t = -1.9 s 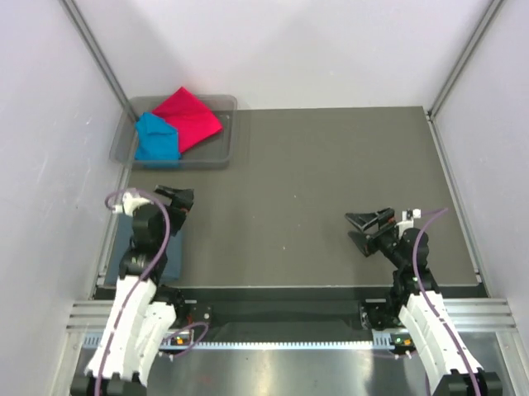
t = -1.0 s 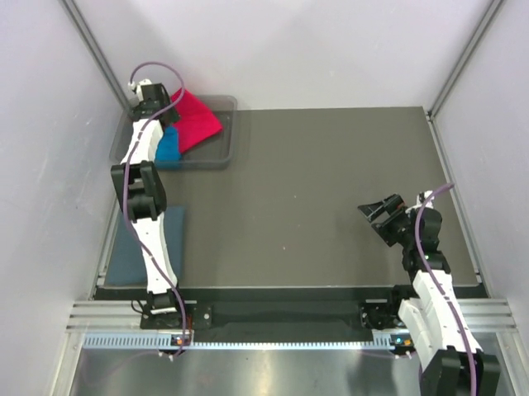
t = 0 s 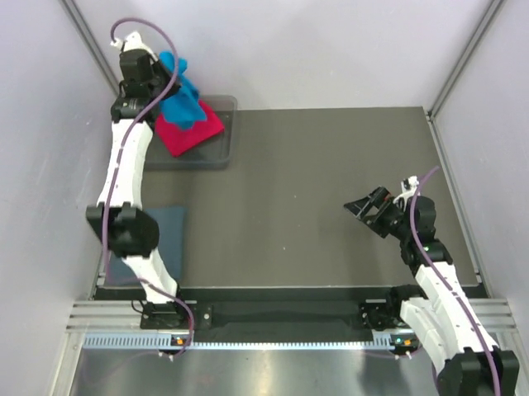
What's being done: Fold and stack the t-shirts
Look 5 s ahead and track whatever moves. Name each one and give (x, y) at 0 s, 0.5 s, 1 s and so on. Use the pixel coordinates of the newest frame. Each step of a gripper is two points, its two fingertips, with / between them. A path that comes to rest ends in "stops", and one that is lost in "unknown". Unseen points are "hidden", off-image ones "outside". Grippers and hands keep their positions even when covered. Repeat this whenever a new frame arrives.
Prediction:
bright blue t-shirt: (179, 94) (283, 167) (298, 207) (300, 204) (308, 187) (312, 167) (292, 226) (291, 229) (291, 229) (295, 222) (298, 215)
robot's left gripper: (178, 79)/(178, 79) (233, 167)/(256, 163) (268, 201)/(285, 201) (293, 201)/(296, 202) (282, 168)/(282, 168) (210, 145)/(219, 145) (223, 204)/(239, 204) (274, 211)/(291, 213) (296, 202)/(301, 202) (291, 178)/(291, 178) (264, 113)/(264, 113)
robot's right gripper: (346, 204)/(362, 217) (334, 214)/(353, 222) (336, 220)/(352, 226) (336, 222)/(342, 223) (366, 166)/(366, 166) (419, 157)/(423, 159) (354, 240)/(373, 246) (347, 213)/(371, 220) (343, 209)/(359, 212) (356, 197)/(356, 197) (385, 151)/(385, 151)

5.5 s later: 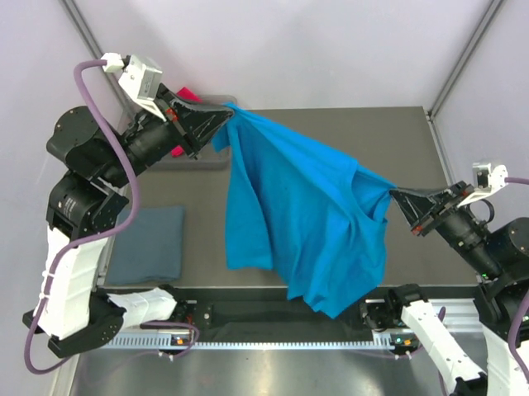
bright blue t-shirt: (303, 208) (310, 197) (314, 197) (317, 197) (317, 197) (318, 194) (319, 187) (318, 184) (319, 182) (315, 198) (307, 206)
robot's left gripper: (229, 106)/(229, 106) (269, 92)/(269, 92) (267, 122)/(285, 128) (245, 174)/(269, 177) (242, 262)/(261, 256) (264, 256)/(264, 256) (236, 201)/(236, 201) (231, 207)/(231, 207) (226, 195)/(226, 195) (202, 198)/(202, 198) (217, 184)/(217, 184)
robot's right gripper: (393, 185)/(393, 185) (398, 164)/(398, 164) (380, 127)/(385, 128) (367, 187)/(391, 194) (365, 208)/(388, 215) (364, 213)/(387, 220) (366, 215)/(382, 221) (369, 212)/(383, 217) (385, 208)/(385, 208) (416, 208)/(416, 208) (394, 193)/(394, 193)

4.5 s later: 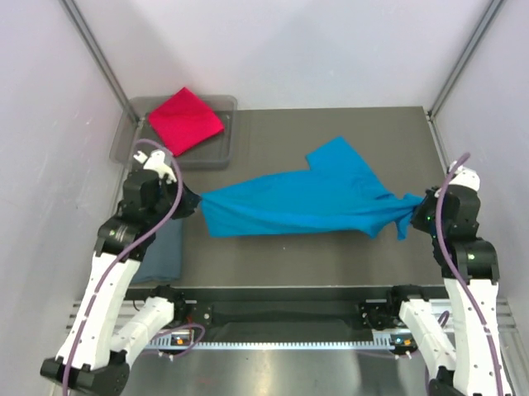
bright blue t-shirt: (315, 199) (306, 207) stops
robot's left gripper: (200, 197)/(200, 197) (219, 186)/(219, 186) (225, 186)/(227, 185) (213, 200)/(220, 198) (223, 217)/(229, 214) (220, 223)/(226, 217) (223, 220)/(226, 216) (224, 218)/(224, 218) (223, 217)/(224, 216) (224, 213)/(224, 213) (224, 203)/(224, 203)
robot's right gripper: (418, 208)/(418, 208) (392, 193)/(392, 193) (382, 181)/(388, 183) (381, 184)/(405, 190) (379, 193)/(403, 201) (378, 196)/(402, 204) (377, 196)/(401, 204) (377, 198)/(401, 206) (376, 200)/(400, 208) (375, 200)/(400, 208) (381, 212)/(400, 218)

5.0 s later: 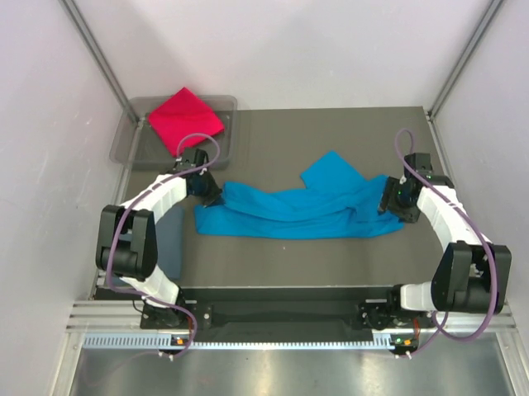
bright blue t-shirt: (308, 205) (308, 205) (308, 205) (312, 200) (320, 192) (328, 181) (339, 156) (346, 143) (344, 160) (342, 177) (340, 188)
robot's left gripper: (224, 202)/(224, 202) (229, 201)/(229, 201) (231, 201)/(231, 201) (232, 198)/(232, 198) (230, 195)/(230, 195) (226, 128)/(226, 128) (177, 31)/(177, 31) (118, 45)/(118, 45) (217, 69)/(217, 69) (262, 115)/(262, 115) (262, 114)/(262, 114)
robot's right gripper: (382, 214)/(400, 220) (398, 213)/(407, 218) (400, 213)/(407, 217) (400, 211)/(406, 214) (406, 199)/(406, 199) (460, 93)/(460, 93) outside outside (507, 65)/(507, 65) (442, 131)/(442, 131) (430, 130)/(430, 130)

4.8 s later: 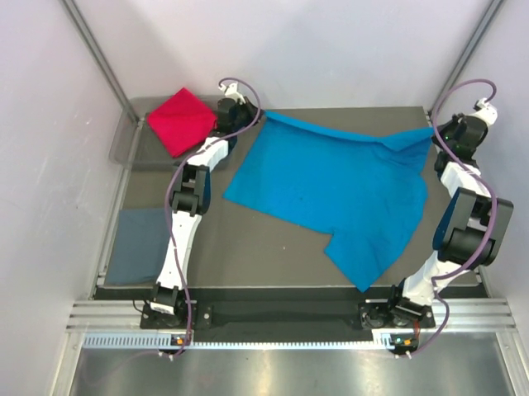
bright blue t-shirt: (341, 186) (340, 189) (340, 189) (343, 184) (350, 167) (357, 149) (364, 160) (356, 185) (349, 191) (348, 196) (347, 201)
robot's left gripper: (263, 111)/(263, 111) (261, 117)/(261, 117) (254, 122)/(254, 122) (258, 107)/(258, 107) (246, 66)/(246, 66) (185, 53)/(185, 53) (205, 65)/(205, 65) (251, 122)/(251, 122) (258, 123)/(258, 123) (257, 131)/(257, 131) (253, 142)/(253, 142)
robot's right gripper: (439, 128)/(439, 128) (429, 132)/(429, 132) (424, 165)/(424, 165) (453, 105)/(453, 105) (520, 48)/(520, 48) outside outside (436, 82)/(436, 82) (416, 100)/(416, 100) (419, 117)/(419, 117) (431, 154)/(431, 154)

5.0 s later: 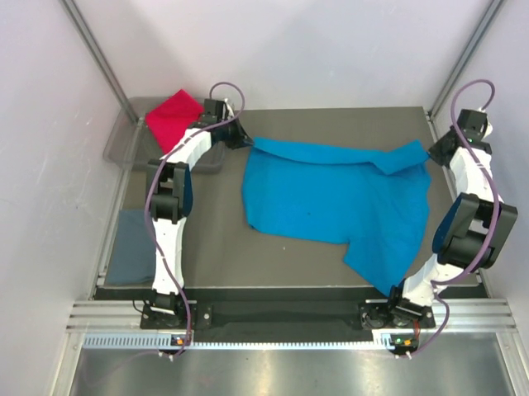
robot's left gripper: (253, 143)/(253, 143) (249, 155)/(249, 155) (249, 158)/(249, 158) (249, 158)/(249, 158) (249, 159)/(249, 159) (249, 159)/(249, 159) (250, 159)/(250, 159) (250, 159)/(250, 159) (244, 165)/(248, 163) (257, 152)/(260, 152) (267, 157)/(268, 157)
robot's right gripper: (431, 156)/(431, 156) (430, 174)/(430, 174) (434, 181)/(434, 181) (431, 187)/(431, 187) (426, 197)/(426, 197) (426, 196)/(426, 196) (418, 208)/(418, 208) (418, 216)/(418, 216) (416, 193)/(429, 206) (425, 152)/(437, 161) (421, 159)/(431, 166)

